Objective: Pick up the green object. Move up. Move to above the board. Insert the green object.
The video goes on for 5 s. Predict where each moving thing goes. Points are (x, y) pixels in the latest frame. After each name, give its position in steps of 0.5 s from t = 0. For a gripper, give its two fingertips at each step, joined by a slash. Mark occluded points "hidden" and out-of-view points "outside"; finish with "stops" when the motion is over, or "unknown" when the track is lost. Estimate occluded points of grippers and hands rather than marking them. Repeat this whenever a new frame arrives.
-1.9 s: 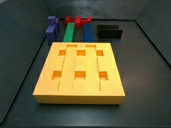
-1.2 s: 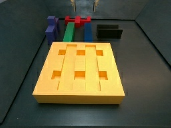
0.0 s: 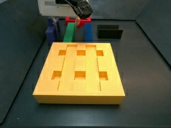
robot gripper: (57, 31)/(76, 30) (57, 33)/(75, 32) (57, 34)/(75, 33) (57, 33)/(75, 32) (57, 33)/(75, 32) (58, 33)/(77, 32) (60, 34)/(79, 34) (61, 35)/(78, 36) (63, 36)/(76, 36) (65, 36)/(74, 37) (66, 36)/(74, 37)

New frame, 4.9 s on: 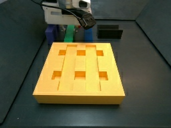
green rectangular block: (70, 34) (70, 34) (69, 33) (66, 16) (64, 2) hidden hidden (81, 0) (79, 11) (76, 30) (68, 50)
robot gripper: (65, 36)/(74, 37) (66, 37)/(75, 37) (64, 36)/(73, 37) (61, 18)/(72, 18) (59, 3)/(70, 4) outside outside outside outside (68, 35)/(85, 37) (60, 51)/(77, 53)

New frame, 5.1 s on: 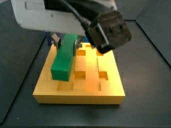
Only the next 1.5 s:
green rectangular block: (65, 53) (66, 61) (67, 63) (68, 66)
robot gripper: (59, 55)/(75, 56) (59, 62)/(74, 63) (60, 64)/(75, 65) (61, 66)/(76, 67)

